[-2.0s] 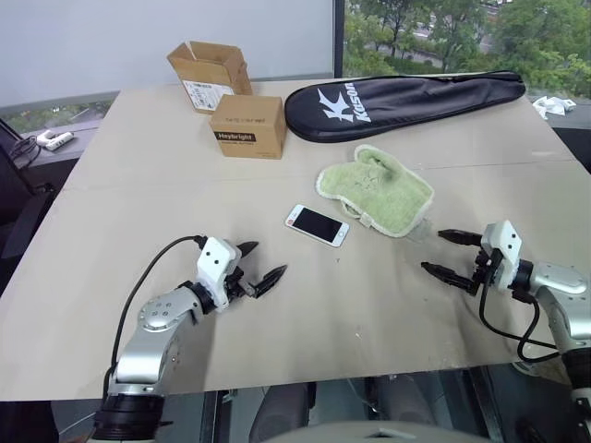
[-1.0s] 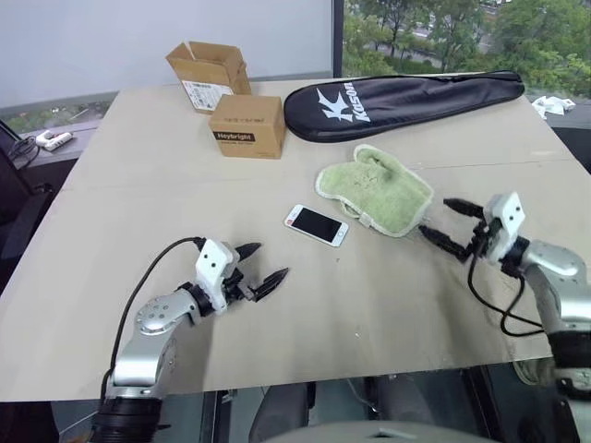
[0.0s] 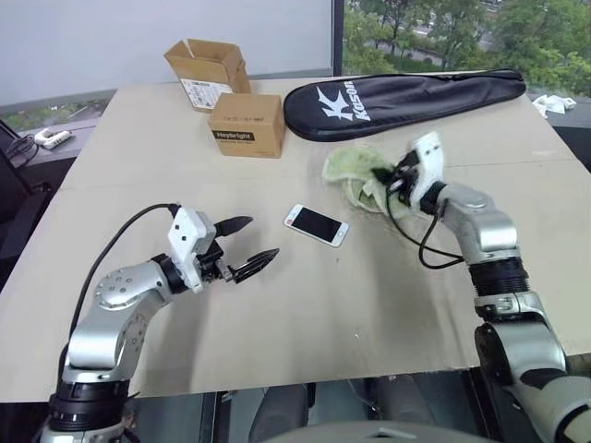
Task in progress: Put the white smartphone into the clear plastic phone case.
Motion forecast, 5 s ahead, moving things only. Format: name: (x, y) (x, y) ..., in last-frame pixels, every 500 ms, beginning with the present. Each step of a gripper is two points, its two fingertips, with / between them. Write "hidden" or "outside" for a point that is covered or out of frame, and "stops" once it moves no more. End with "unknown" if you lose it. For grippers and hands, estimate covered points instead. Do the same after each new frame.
green cloth: (371, 181) (474, 171) (499, 170) (504, 177) (506, 180) stops
clear plastic phone case: (396, 219) (385, 217) (388, 216) (391, 219) (392, 222) (388, 238) (388, 257) (391, 269) stops
left gripper: (253, 218)/(280, 248) (265, 214)/(289, 245) (259, 220)/(284, 250) (253, 227)/(276, 258) (252, 229)/(274, 261) (250, 229)/(272, 261) (246, 227)/(269, 259) (239, 227)/(264, 258) (233, 230)/(257, 262) (226, 234)/(251, 266) (260, 203)/(283, 237)
right gripper: (373, 169)/(371, 173) (490, 125)/(484, 152) (450, 136)/(425, 163) (411, 184)/(393, 203) (400, 222)/(393, 231) (388, 234)/(384, 245) (376, 211)/(365, 238) (349, 201)/(333, 235) (341, 206)/(326, 237) (332, 212)/(319, 239) (369, 209)/(360, 234)

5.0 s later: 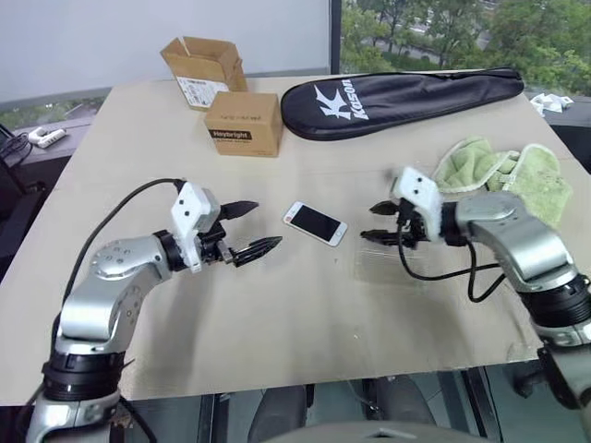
green cloth: (507, 182) (502, 179) (502, 179) (502, 179) (502, 179) (498, 178) stops
left gripper: (260, 203)/(283, 237) (249, 204)/(271, 238) (243, 212)/(264, 246) (237, 220)/(258, 254) (269, 216)/(281, 254) (257, 216)/(269, 254) (251, 218)/(265, 256) (252, 213)/(266, 251) (253, 208)/(266, 246) (248, 212)/(261, 249) (246, 214)/(260, 251)
right gripper: (369, 209)/(360, 234) (363, 211)/(352, 235) (353, 217)/(341, 240) (344, 222)/(331, 246) (358, 220)/(347, 250) (335, 216)/(319, 246) (333, 216)/(318, 243) (338, 211)/(321, 240) (343, 207)/(324, 238) (327, 217)/(309, 240) (329, 217)/(311, 239)

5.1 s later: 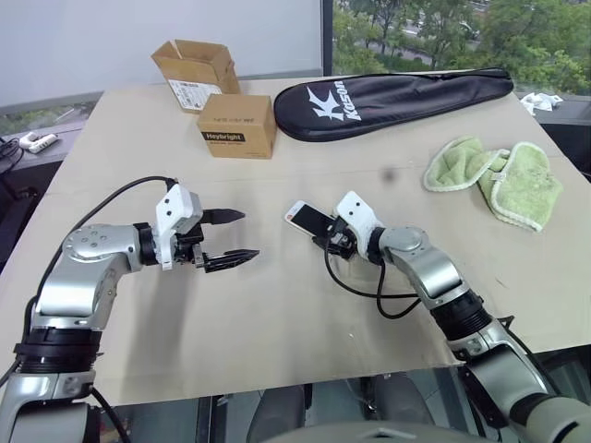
green cloth: (497, 179) (501, 179) (500, 178) (504, 179) (506, 181) stops
white smartphone: (316, 222) (343, 223) (380, 246) (394, 256) (404, 263) (404, 267) (407, 269) stops
left gripper: (246, 215)/(260, 251) (257, 212)/(270, 248) (308, 216)/(315, 247) (356, 245)/(357, 248) (366, 246)/(366, 249) (375, 252)/(375, 256) (383, 263)/(382, 266) (383, 258)/(382, 261) (378, 255)/(378, 259) (350, 243)/(349, 246) (358, 266)/(357, 269)
right gripper: (331, 217)/(312, 239) (357, 214)/(341, 240) (392, 232)/(382, 265) (404, 242)/(397, 276) (413, 246)/(410, 282) (411, 250)/(409, 286) (415, 252)/(413, 289) (424, 257)/(421, 291) (437, 259)/(434, 284) (451, 269)/(450, 272) (448, 278)/(447, 281)

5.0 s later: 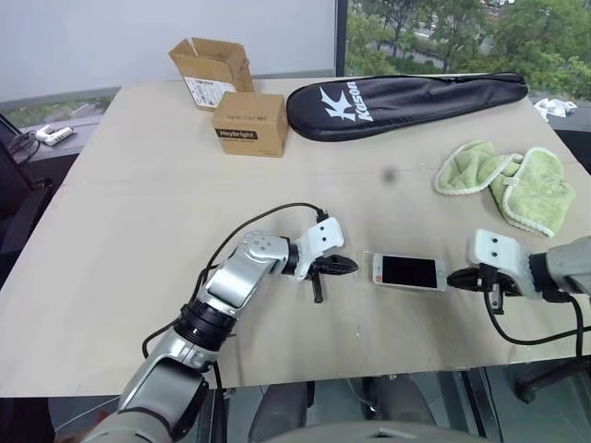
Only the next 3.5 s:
green cloth: (509, 184) (506, 184) (504, 184) (507, 184) (504, 186) (500, 192) (499, 192) (509, 186)
white smartphone: (409, 272) (394, 269) (393, 270) (395, 271) stops
left gripper: (358, 266)/(357, 269) (357, 265)/(356, 268) (365, 257)/(364, 260) (381, 255)/(380, 259) (382, 269)/(381, 272) (380, 269)/(380, 272) (371, 262)/(373, 270) (339, 231)/(349, 255)
right gripper: (448, 278)/(447, 281) (431, 275)/(430, 279) (435, 268)/(434, 272) (434, 255)/(433, 259) (414, 257)/(413, 262) (411, 273)/(410, 278) (422, 268)/(419, 275) (457, 244)/(445, 261)

